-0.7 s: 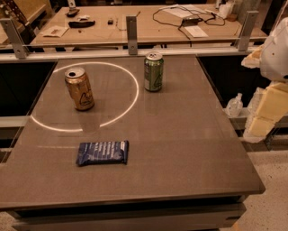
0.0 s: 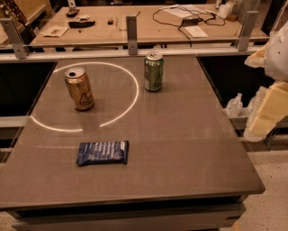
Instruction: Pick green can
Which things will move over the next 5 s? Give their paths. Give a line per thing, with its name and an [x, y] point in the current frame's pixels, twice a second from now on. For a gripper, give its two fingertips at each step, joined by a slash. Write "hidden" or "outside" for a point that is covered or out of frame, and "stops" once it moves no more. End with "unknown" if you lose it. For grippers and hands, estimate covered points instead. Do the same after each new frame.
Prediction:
robot gripper: [250, 136]/[247, 61] [245, 131]/[259, 66] [240, 131]/[261, 73] [234, 132]/[256, 81] [230, 137]/[254, 90] [228, 143]/[252, 97] [225, 140]/[247, 95] [220, 135]/[236, 90] [209, 128]/[222, 85] [200, 118]/[213, 80] [197, 102]/[209, 70]

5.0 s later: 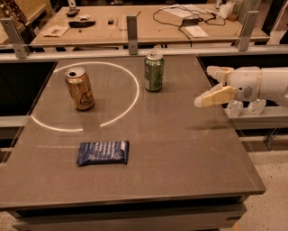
robot gripper: [197, 102]/[209, 70] [195, 102]/[208, 72] [189, 102]/[204, 72] [181, 100]/[198, 73] [173, 98]/[191, 72] [166, 93]/[183, 68] [158, 89]/[174, 66] [150, 87]/[165, 63] [141, 84]/[156, 60] [135, 79]/[148, 60] [134, 75]/[144, 59]

